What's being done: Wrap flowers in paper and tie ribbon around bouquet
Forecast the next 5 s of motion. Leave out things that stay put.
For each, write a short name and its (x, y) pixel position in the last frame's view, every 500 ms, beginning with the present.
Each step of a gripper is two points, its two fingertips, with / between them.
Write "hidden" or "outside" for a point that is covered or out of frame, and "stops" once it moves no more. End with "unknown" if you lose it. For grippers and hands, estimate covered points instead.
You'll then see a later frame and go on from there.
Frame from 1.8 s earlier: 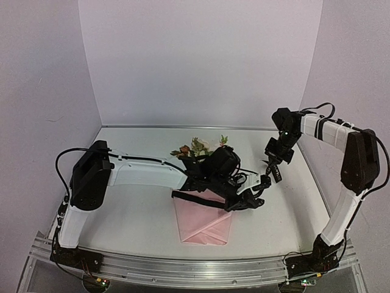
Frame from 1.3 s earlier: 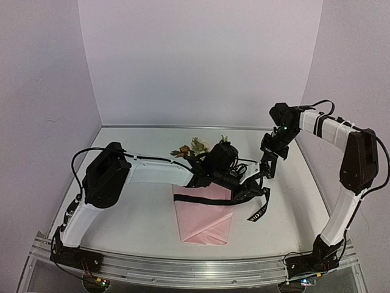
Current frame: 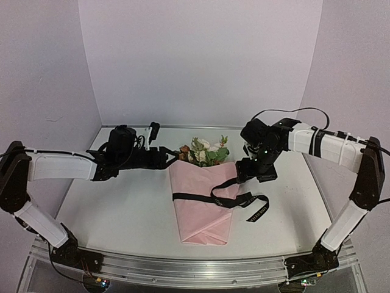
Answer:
black printed ribbon: (227, 199) (227, 198) (227, 198) (227, 198) (226, 199) (226, 200) (226, 201) (226, 202) (226, 201) (224, 206) (225, 208)
left gripper: (179, 154)/(179, 157) (208, 170)/(202, 178) (228, 181)/(219, 193) (225, 181)/(216, 193) (222, 176)/(215, 183) (222, 185)/(216, 190) (221, 187)/(214, 192) (217, 192)/(210, 197) (213, 190)/(208, 194) (189, 179)/(187, 183) (187, 185)/(185, 188)
right gripper: (238, 181)/(259, 182) (254, 188)/(274, 190) (263, 189)/(282, 194) (253, 179)/(270, 187) (235, 174)/(250, 186) (228, 173)/(241, 186) (225, 182)/(236, 192) (230, 187)/(234, 190) (228, 184)/(231, 187) (216, 209)/(219, 212) (225, 210)/(228, 213)

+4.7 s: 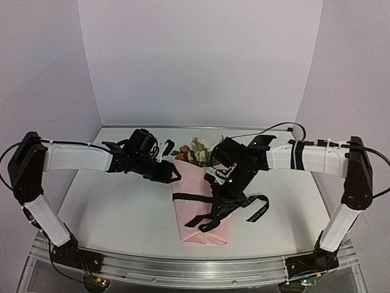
black printed ribbon: (224, 208) (226, 208) (229, 209) (228, 208) (227, 210) (226, 214) (227, 213) (227, 215) (228, 216) (227, 213) (227, 212)
left gripper: (182, 176)/(180, 179) (187, 186)/(185, 189) (186, 187)/(184, 190) (184, 186)/(182, 189) (184, 187)/(182, 190) (184, 187)/(182, 190) (193, 195)/(185, 200) (193, 198)/(188, 204) (191, 198)/(191, 205) (194, 191)/(192, 195) (196, 192)/(194, 196)
right gripper: (211, 217)/(215, 220) (225, 208)/(229, 210) (221, 203)/(224, 205) (213, 201)/(216, 203) (212, 207)/(215, 210) (215, 220)/(219, 222) (215, 216)/(219, 218) (214, 221)/(218, 224) (219, 224)/(223, 226) (220, 217)/(224, 219) (220, 210)/(224, 212)

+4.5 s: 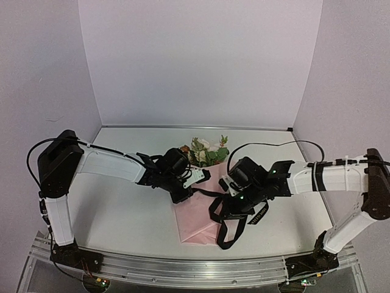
black printed ribbon: (227, 213) (227, 212) (226, 211) (227, 211) (226, 210) (225, 206) stops
left gripper: (194, 190)/(192, 195) (197, 192)/(195, 196) (199, 193)/(197, 197) (200, 194)/(198, 198) (198, 190)/(195, 193) (199, 185)/(196, 188) (199, 182)/(197, 184) (198, 180)/(196, 182) (197, 178)/(195, 181) (196, 189)/(194, 192) (197, 195)/(194, 198)
right gripper: (220, 216)/(224, 219) (220, 209)/(224, 212) (221, 203)/(224, 206) (225, 204)/(228, 207) (223, 204)/(227, 207) (216, 195)/(219, 198) (209, 190)/(213, 193) (205, 191)/(209, 194) (201, 191)/(206, 194) (205, 190)/(209, 193) (215, 190)/(222, 194)

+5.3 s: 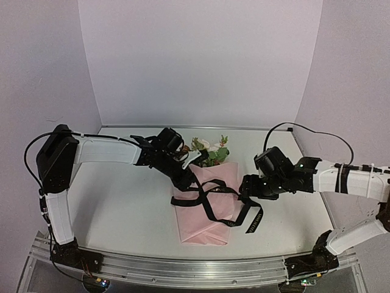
black printed ribbon: (221, 204) (221, 204) (221, 204) (220, 201) (217, 194) (214, 189) (208, 185) (205, 185) (202, 186) (202, 188) (200, 190)
left gripper: (200, 187)/(198, 190) (215, 182)/(212, 185) (211, 179)/(207, 183) (210, 171)/(207, 174) (193, 153)/(191, 157) (177, 148)/(175, 153) (148, 152)/(146, 157) (123, 161)/(121, 165) (99, 172)/(97, 175) (98, 177)/(96, 181) (103, 176)/(96, 184)
right gripper: (239, 193)/(257, 198) (261, 210)/(278, 213) (261, 217)/(276, 218) (253, 210)/(262, 210) (253, 196)/(257, 197) (254, 173)/(258, 175) (265, 167)/(269, 170) (277, 174)/(281, 177) (291, 186)/(295, 189) (293, 192)/(297, 195) (286, 194)/(297, 198)

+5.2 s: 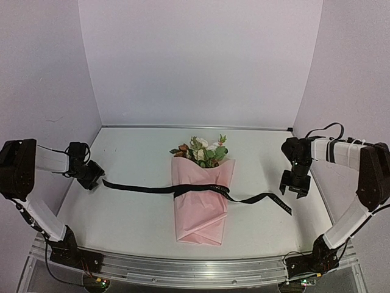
bouquet in pink paper: (201, 190) (201, 190) (201, 190) (201, 190) (201, 190) (201, 190) (202, 189) (205, 186) (196, 185) (193, 184) (193, 184)
left gripper: (105, 174)/(97, 185) (137, 175)/(133, 182) (166, 179)/(164, 182) (169, 200)/(167, 203) (169, 190)/(167, 194) (169, 180)/(166, 185) (167, 172)/(164, 176) (151, 171)/(149, 175) (115, 178)/(113, 182) (108, 178)/(106, 181) (106, 175)/(104, 178)
right gripper: (283, 195)/(297, 198) (258, 200)/(271, 207) (236, 206)/(249, 215) (235, 216)/(249, 223) (236, 208)/(248, 215) (237, 200)/(247, 207) (240, 192)/(248, 198) (252, 189)/(256, 191) (265, 195)/(268, 199) (271, 195)/(274, 198) (276, 194)/(279, 197)

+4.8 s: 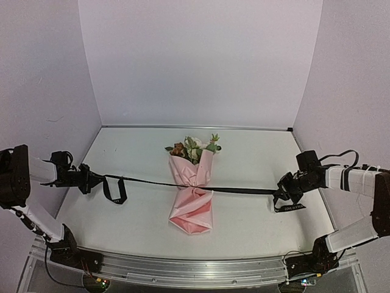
bouquet in pink paper: (192, 184) (194, 184) (197, 185) (197, 186) (198, 188) (199, 191) stops
black printed ribbon: (197, 190) (197, 190) (202, 191) (202, 191) (201, 192) (200, 192) (199, 193) (199, 193) (202, 194) (209, 196) (213, 200)
left gripper: (105, 176)/(104, 179) (107, 173)/(105, 176) (121, 154)/(119, 158) (126, 149)/(124, 153) (127, 147)/(125, 151) (127, 145)/(126, 148) (127, 143)/(126, 147) (127, 143)/(125, 147) (133, 154)/(131, 158) (147, 177)/(144, 181) (160, 173)/(159, 177)
right gripper: (274, 193)/(277, 197) (279, 195)/(282, 198) (272, 192)/(286, 196) (223, 186)/(241, 187) (201, 186)/(218, 189) (187, 189)/(202, 194) (175, 190)/(188, 198) (167, 185)/(178, 193) (173, 183)/(181, 191) (192, 185)/(199, 192) (204, 192)/(209, 199)

